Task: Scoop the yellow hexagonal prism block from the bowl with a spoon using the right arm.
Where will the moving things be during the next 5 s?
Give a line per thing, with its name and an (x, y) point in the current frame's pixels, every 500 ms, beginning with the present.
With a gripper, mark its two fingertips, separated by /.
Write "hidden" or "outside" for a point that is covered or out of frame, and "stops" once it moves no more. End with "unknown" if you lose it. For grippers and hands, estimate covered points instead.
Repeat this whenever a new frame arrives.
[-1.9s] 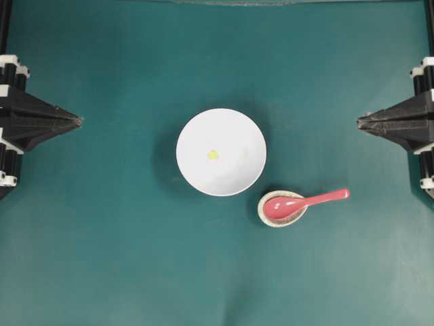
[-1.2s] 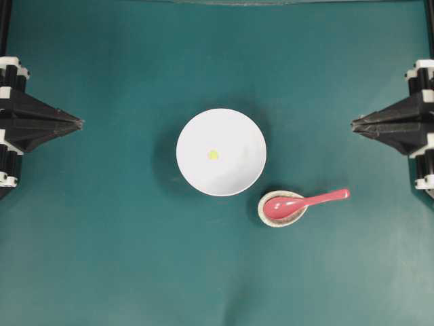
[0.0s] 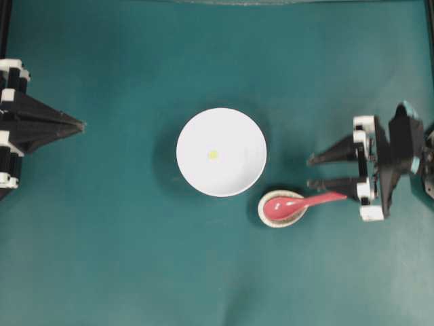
robot's right gripper: (313, 190)/(311, 152) (313, 212)/(311, 176) (313, 215)/(312, 180) (314, 216)/(312, 182) (313, 211)/(312, 189) (313, 209)/(312, 187) (315, 215)/(313, 183) (317, 218)/(314, 185) (317, 219)/(312, 186) (315, 214)/(311, 181) (311, 216)/(307, 183)

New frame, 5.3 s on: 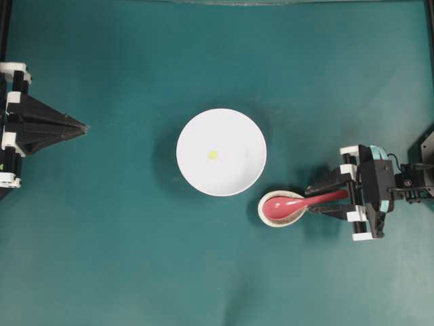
robot's right gripper: (312, 216)/(308, 183) (314, 215)/(310, 183) (314, 215)/(310, 182) (316, 215)/(312, 182) (316, 211)/(313, 186) (316, 210)/(313, 187) (317, 209)/(314, 184) (315, 213)/(312, 181) stops

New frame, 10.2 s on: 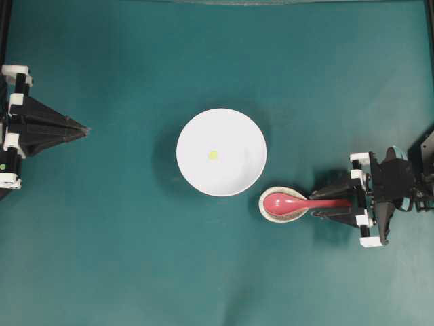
red soup spoon: (302, 204) (303, 205) (306, 205) (304, 196) (297, 166) (285, 155) (273, 151) (262, 147) (253, 148) (242, 148) (230, 148)
yellow hexagonal block: (213, 155) (213, 155) (213, 155) (213, 155) (213, 155) (213, 155) (213, 155) (213, 155) (209, 154) (204, 151) (200, 149)
robot's right gripper: (316, 220)/(314, 188) (316, 216)/(314, 193) (319, 215)/(317, 191) (320, 208)/(317, 183) (311, 176)/(309, 150) (292, 144)/(293, 119) (267, 150)/(268, 126) (261, 153)/(262, 130) (252, 153)/(254, 131) (242, 155)/(243, 132) (231, 155)/(232, 132)

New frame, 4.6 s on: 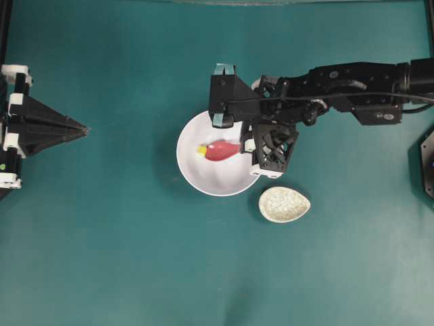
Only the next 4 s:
red soup spoon: (240, 148) (229, 148) (219, 149) (217, 148) (219, 148) (228, 140) (250, 123) (256, 117) (260, 113)
yellow hexagonal block: (202, 150) (199, 149) (197, 149) (194, 148) (196, 149) (203, 141) (224, 124) (228, 117) (230, 113)
robot's right gripper: (240, 154)/(242, 131) (230, 155)/(231, 132) (225, 155)/(226, 132) (221, 156)/(223, 133) (223, 156)/(224, 132) (237, 149)/(237, 123) (267, 134)/(267, 106) (278, 127)/(278, 97) (278, 126)/(278, 96)

